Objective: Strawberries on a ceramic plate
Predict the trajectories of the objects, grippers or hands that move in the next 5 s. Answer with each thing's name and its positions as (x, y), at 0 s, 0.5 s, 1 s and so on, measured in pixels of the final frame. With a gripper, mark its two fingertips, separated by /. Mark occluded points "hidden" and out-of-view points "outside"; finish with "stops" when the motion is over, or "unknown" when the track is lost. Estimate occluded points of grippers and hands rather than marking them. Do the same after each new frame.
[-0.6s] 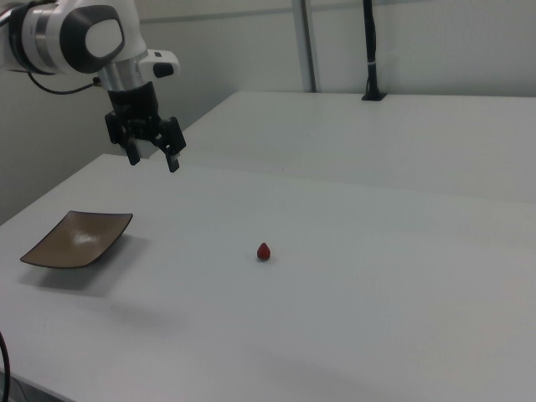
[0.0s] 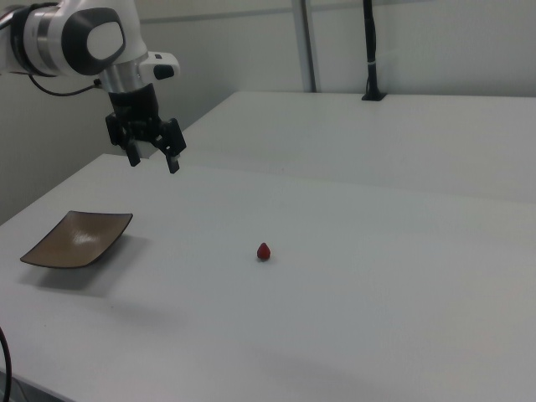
gripper: (174, 171)/(138, 165) (175, 172)/(139, 166) (177, 176)/(142, 170) (193, 173)/(158, 167) (233, 183)/(198, 178) (257, 199)/(224, 193) (270, 216)/(238, 210) (275, 235)/(243, 229) (281, 242)/(251, 237) (277, 249)/(257, 248) (274, 256)/(259, 255)

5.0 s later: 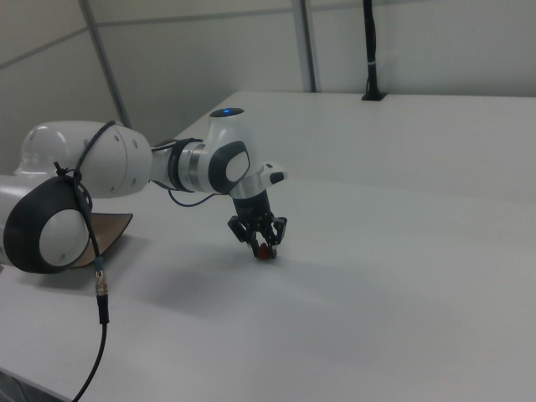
red strawberry: (264, 251) (249, 226) (234, 200) (204, 179) (150, 166) (110, 178) (77, 199) (76, 224) (77, 233) (77, 240) (77, 245)
gripper: (274, 256)/(259, 255) (270, 255)/(258, 254) (257, 222)/(244, 222) (214, 182)/(201, 182) (160, 167)/(147, 168) (109, 178)/(96, 179) (87, 203)/(76, 203) (85, 228)/(75, 227) (84, 243)/(74, 242) (91, 242)/(67, 239) (101, 212)/(74, 209)

